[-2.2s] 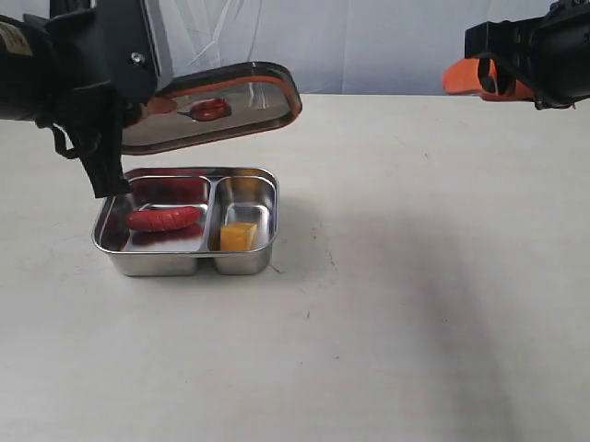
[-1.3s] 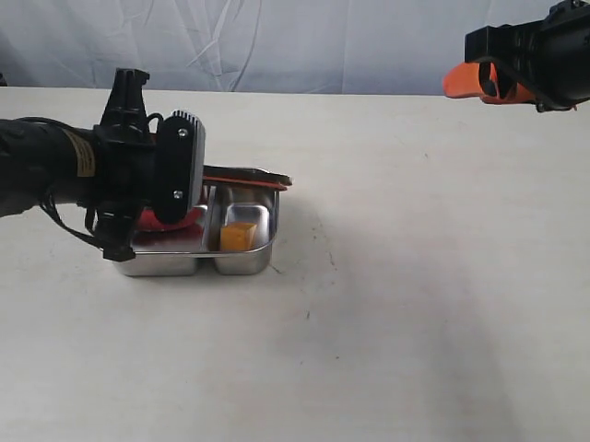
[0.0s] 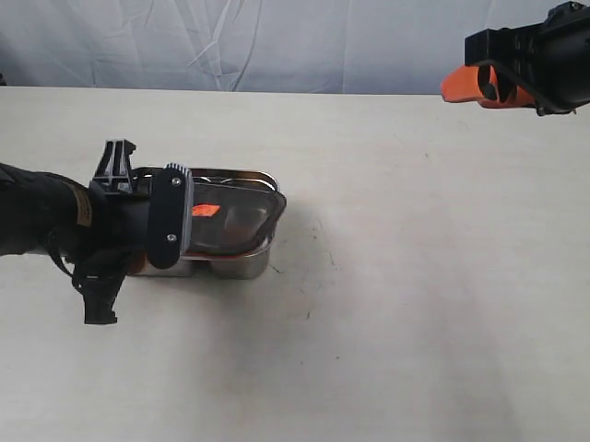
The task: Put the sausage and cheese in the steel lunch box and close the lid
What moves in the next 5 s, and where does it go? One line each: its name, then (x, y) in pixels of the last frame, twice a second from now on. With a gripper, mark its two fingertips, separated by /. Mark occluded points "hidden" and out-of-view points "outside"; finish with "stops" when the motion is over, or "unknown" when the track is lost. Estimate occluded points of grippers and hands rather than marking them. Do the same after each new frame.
robot's left gripper: (166, 222)/(163, 251) (168, 224)/(169, 265) (163, 226)/(165, 278) (113, 233)/(118, 259) (78, 250)/(79, 251) (75, 249)/(76, 249) (75, 249)/(76, 249) (75, 249)/(75, 249) (75, 249)/(75, 249) (67, 257)/(68, 258) (68, 252)/(69, 252)
robot's right gripper: (447, 90)/(484, 97) (445, 92)/(483, 99) (444, 96)/(481, 103) (420, 162)/(420, 162) (327, 239)/(327, 239) (305, 224)/(306, 224) (306, 226)/(306, 226) (292, 205)/(293, 205) (289, 200)/(289, 200) (298, 205)/(298, 206) (269, 296)/(269, 296)

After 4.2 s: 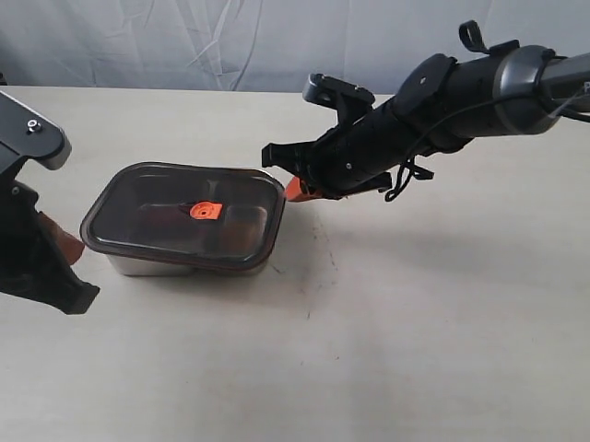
robot's left gripper: (74, 250)/(75, 250) (66, 255)/(66, 256) (68, 251)/(69, 252) (70, 249)/(71, 249) (69, 248)/(70, 248) (70, 246)/(71, 247) (35, 239)/(36, 240) (42, 268)/(43, 268) (51, 245)/(52, 245) (67, 226)/(67, 226) (69, 222)/(69, 222)
robot's right gripper: (291, 193)/(291, 193) (299, 257)/(300, 257) (260, 290)/(260, 290) (254, 266)/(254, 266) (272, 272)/(272, 272) (261, 258)/(262, 258) (274, 251)/(274, 251) (300, 205)/(300, 205) (308, 178)/(309, 178) (332, 169)/(332, 169) (318, 161)/(319, 160)

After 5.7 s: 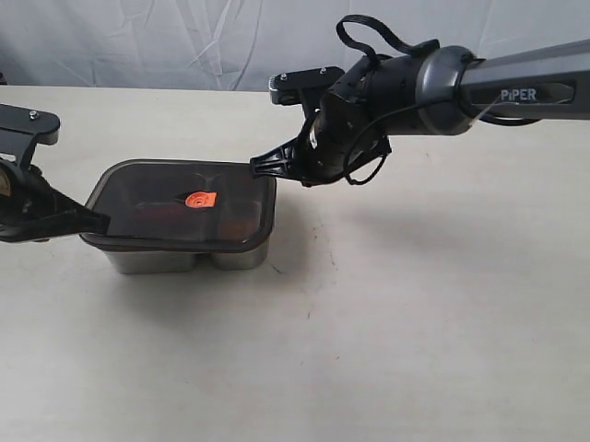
dark translucent lid with orange valve: (179, 205) (184, 205) (189, 204) (195, 203) stops
robot's left gripper: (67, 224)/(68, 224) (74, 224)/(75, 225) (81, 234)/(82, 234) (95, 239)/(96, 239) (94, 239)/(94, 239) (94, 238)/(95, 239) (92, 241)/(93, 241) (70, 193)/(71, 193) (78, 177)/(79, 177) (88, 188)/(88, 188) (104, 183)/(105, 183)
robot's right gripper: (308, 177)/(308, 177) (291, 180)/(292, 179) (291, 179)/(292, 179) (324, 182)/(324, 182) (302, 242)/(302, 242) (270, 255)/(270, 255) (282, 258)/(282, 257) (321, 188)/(321, 187) (321, 183)/(322, 183) stops

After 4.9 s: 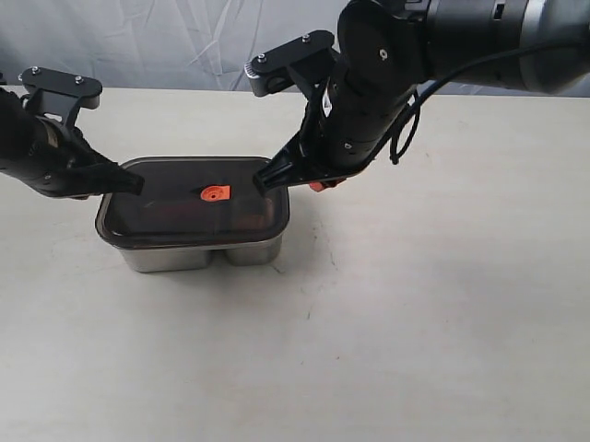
robot's left gripper: (104, 186)/(105, 186) (123, 179)/(124, 180) (125, 188)/(126, 188) (135, 205)/(135, 206) (138, 206)/(138, 206) (139, 205)/(139, 205) (140, 204)/(140, 204) (138, 195)/(139, 195) (33, 76)/(34, 76) outside outside
robot's right gripper: (319, 180)/(319, 180) (304, 159)/(304, 159) (279, 143)/(279, 143) (272, 174)/(272, 174) (272, 181)/(272, 181) (288, 188)/(288, 188) (275, 220)/(275, 220) (276, 217)/(276, 217) (328, 143)/(328, 143) (409, 241)/(409, 241) (537, 152)/(537, 152)

